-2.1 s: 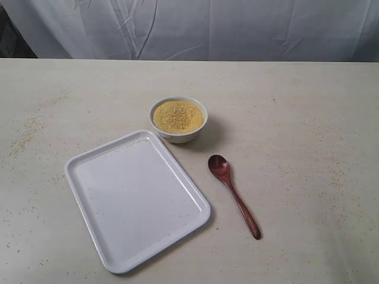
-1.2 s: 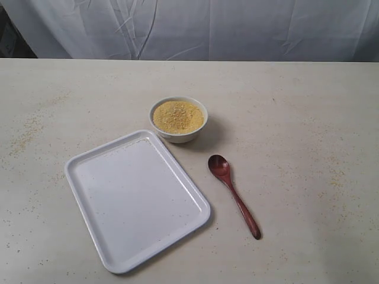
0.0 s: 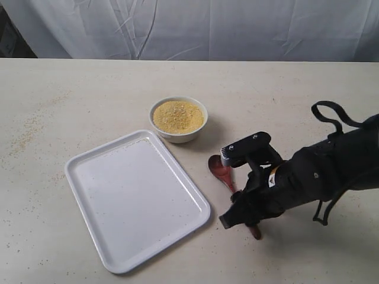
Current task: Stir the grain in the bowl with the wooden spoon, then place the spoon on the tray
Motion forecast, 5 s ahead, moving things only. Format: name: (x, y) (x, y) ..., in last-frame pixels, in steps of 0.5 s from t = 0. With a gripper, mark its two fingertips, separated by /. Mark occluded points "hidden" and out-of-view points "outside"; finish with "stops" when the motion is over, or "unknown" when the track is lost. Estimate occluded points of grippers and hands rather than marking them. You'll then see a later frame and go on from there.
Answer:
dark wooden spoon: (234, 195) (223, 163) (212, 130) (205, 115) (204, 121) hidden hidden hidden hidden hidden (206, 120)
robot's right gripper: (233, 214)/(255, 200) (237, 100)/(243, 94) (220, 115)/(223, 108) (222, 125)/(223, 118) (210, 128)/(210, 120) (227, 106)/(228, 97) (226, 117)/(226, 109) (211, 130)/(212, 122) (217, 110)/(218, 101) (223, 118)/(224, 110) (214, 131)/(215, 123)

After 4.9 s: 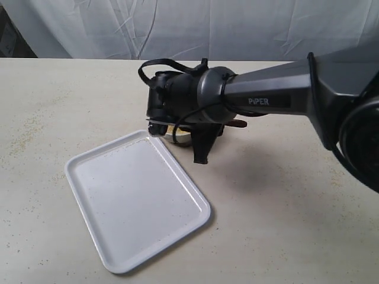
dark wooden spoon: (206, 120) hidden hidden (120, 137) (130, 174) (140, 183) stops
robot's right gripper: (219, 129)/(220, 122) (213, 117)/(213, 108) (216, 112)/(217, 103) (132, 137)/(138, 130) (137, 193)/(142, 187) (133, 208)/(157, 185) (144, 108)/(148, 104) (282, 223)/(284, 218) (338, 200)/(341, 196) outside outside

